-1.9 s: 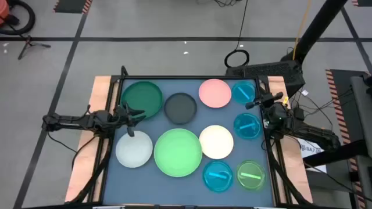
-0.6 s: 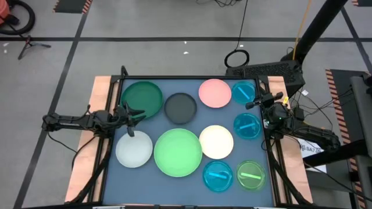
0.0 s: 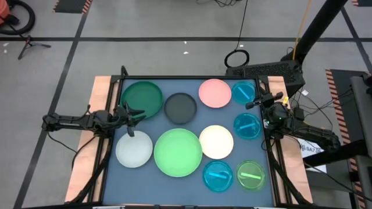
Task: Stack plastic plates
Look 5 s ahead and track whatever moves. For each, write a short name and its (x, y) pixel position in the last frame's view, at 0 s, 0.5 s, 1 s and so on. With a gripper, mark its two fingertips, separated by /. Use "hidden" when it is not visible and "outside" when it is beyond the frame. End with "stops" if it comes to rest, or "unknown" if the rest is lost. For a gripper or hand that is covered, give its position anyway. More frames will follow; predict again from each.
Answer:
robot's left gripper: (145, 112)/(146, 116) (145, 112)/(146, 116) (145, 112)/(146, 116) (145, 112)/(146, 116) (145, 112)/(146, 116) (145, 112)/(146, 116) (145, 111)/(146, 115) (142, 109)/(142, 112) (146, 108)/(145, 111) (164, 116)/(166, 120) (166, 124)/(168, 128)
robot's right gripper: (254, 88)/(257, 87) (254, 88)/(257, 87) (254, 88)/(257, 87) (254, 88)/(257, 87) (254, 88)/(257, 87) (254, 88)/(257, 87) (254, 88)/(257, 87) (248, 90)/(250, 89) (240, 100)/(241, 97) (229, 103)/(230, 100) (228, 106)/(228, 102)

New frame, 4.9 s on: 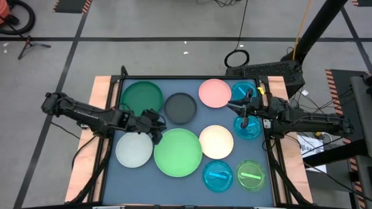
light green plate: (178, 152) (178, 152) (178, 152) (178, 152) (178, 152) (178, 152) (177, 153) (176, 153) (172, 135) (156, 103) (140, 93)
robot's left gripper: (165, 124)/(167, 128) (175, 129)/(177, 133) (168, 135)/(170, 140) (166, 125)/(169, 132) (166, 125)/(169, 133) (165, 127)/(168, 134) (166, 133)/(167, 135) (167, 133)/(167, 133) (161, 122)/(161, 122) (129, 87)/(129, 87) (119, 83)/(119, 83)

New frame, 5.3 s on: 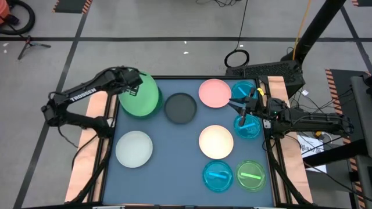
robot's left gripper: (119, 83)/(120, 83) (120, 83)/(122, 84) (143, 90)/(145, 91) (157, 101)/(157, 103) (155, 108)/(156, 110) (147, 134)/(148, 136) (144, 162)/(145, 164) (143, 161)/(144, 163) (141, 162)/(142, 164) (140, 162)/(140, 163) (143, 161)/(144, 164)
robot's right gripper: (228, 103)/(229, 99) (228, 103)/(229, 99) (228, 103)/(229, 100) (226, 103)/(227, 100) (212, 99)/(213, 96) (209, 105)/(210, 102) (209, 106)/(210, 102) (211, 107)/(211, 104) stops

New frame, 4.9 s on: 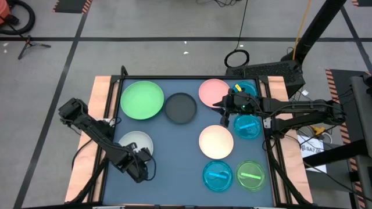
white plate: (135, 149) (135, 149) (135, 149) (145, 148) (152, 130) (156, 102) (155, 89) (147, 91) (144, 96) stops
robot's left gripper: (143, 162)/(144, 164) (145, 158)/(148, 164) (143, 158)/(146, 164) (148, 166)/(148, 166) (150, 149)/(150, 149) (155, 120)/(155, 120) (158, 101)/(158, 101) (150, 103)/(150, 103) (149, 106)/(150, 107) (158, 108)/(159, 109) (181, 120)/(181, 121)

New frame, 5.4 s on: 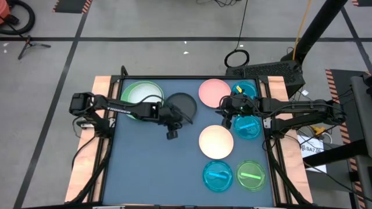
dark gray plate: (180, 108) (180, 108) (180, 108) (179, 108) (175, 107) (171, 103) (157, 92) (145, 90) (142, 92) stops
robot's left gripper: (179, 121)/(179, 125) (179, 120)/(180, 126) (179, 121)/(180, 126) (181, 123)/(181, 125) (183, 126)/(183, 126) (173, 120)/(173, 120) (164, 106)/(164, 106) (153, 104)/(153, 104) stops

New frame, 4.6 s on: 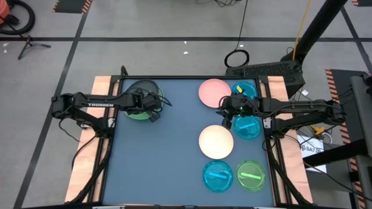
robot's left gripper: (152, 103)/(152, 104) (151, 103)/(152, 104) (151, 103)/(152, 104) (152, 104)/(153, 105) (152, 103)/(155, 107) (171, 118)/(173, 123) (179, 125)/(180, 130) (178, 130)/(179, 136) (172, 124)/(173, 129) stops
robot's right gripper: (215, 112)/(217, 109) (216, 112)/(217, 109) (216, 112)/(217, 109) (216, 112)/(217, 109) (216, 112)/(217, 109) (215, 112)/(217, 109) (215, 118)/(216, 115) (211, 122)/(212, 119) (207, 125)/(208, 118) (215, 129)/(215, 123) (214, 128)/(214, 126)

